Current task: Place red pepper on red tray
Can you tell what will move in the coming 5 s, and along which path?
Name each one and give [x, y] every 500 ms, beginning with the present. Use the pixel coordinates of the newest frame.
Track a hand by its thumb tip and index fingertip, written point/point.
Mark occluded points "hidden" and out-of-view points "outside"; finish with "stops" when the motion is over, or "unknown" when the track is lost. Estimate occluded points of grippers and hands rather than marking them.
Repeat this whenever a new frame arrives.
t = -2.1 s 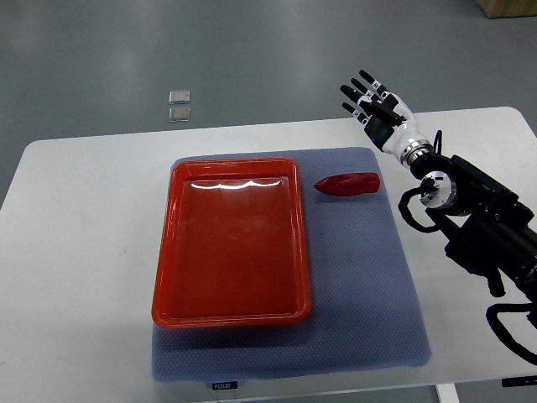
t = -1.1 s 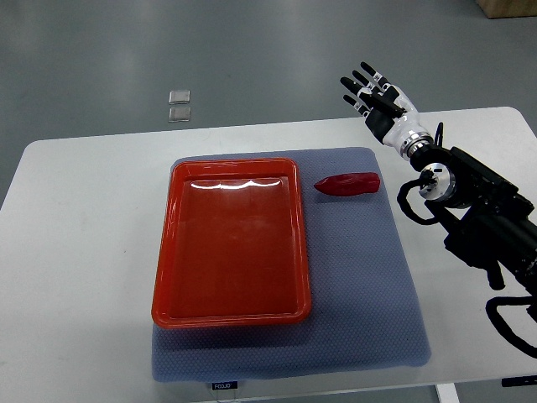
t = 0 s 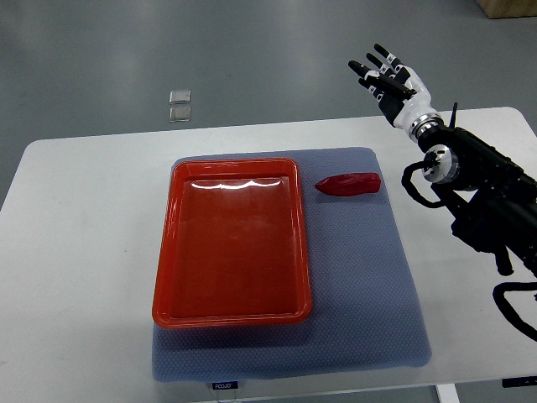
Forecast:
red pepper: [349, 184] [349, 184] [349, 184] [349, 184] [349, 184] [349, 184] [349, 185] [349, 182] [331, 162] [270, 158] [254, 178]
black and white robot hand: [351, 64]/[376, 46] [314, 82]/[336, 43] [308, 143]/[293, 90] [349, 182]/[318, 140] [362, 198]/[333, 159] [359, 199]/[337, 163] [356, 198]/[337, 171] [353, 188]/[339, 171] [336, 169]/[322, 151] [280, 165]/[263, 147] [264, 184]/[247, 167]

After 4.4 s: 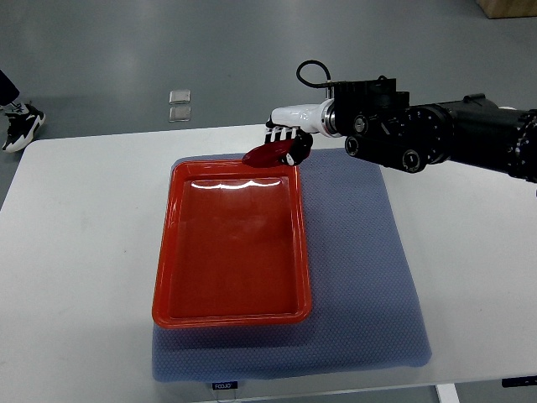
red pepper: [274, 154] [257, 174] [241, 194] [236, 204] [237, 208] [228, 218] [223, 220] stops
black and white robot hand: [284, 160]/[267, 143] [268, 180]/[251, 162] [252, 200]/[235, 182] [246, 210]/[228, 193] [247, 214]/[228, 197] [247, 228]/[214, 191] [226, 232]/[185, 182] [181, 259]/[126, 205] [177, 105]/[176, 39] [303, 26]/[334, 3] [333, 49]/[360, 34]

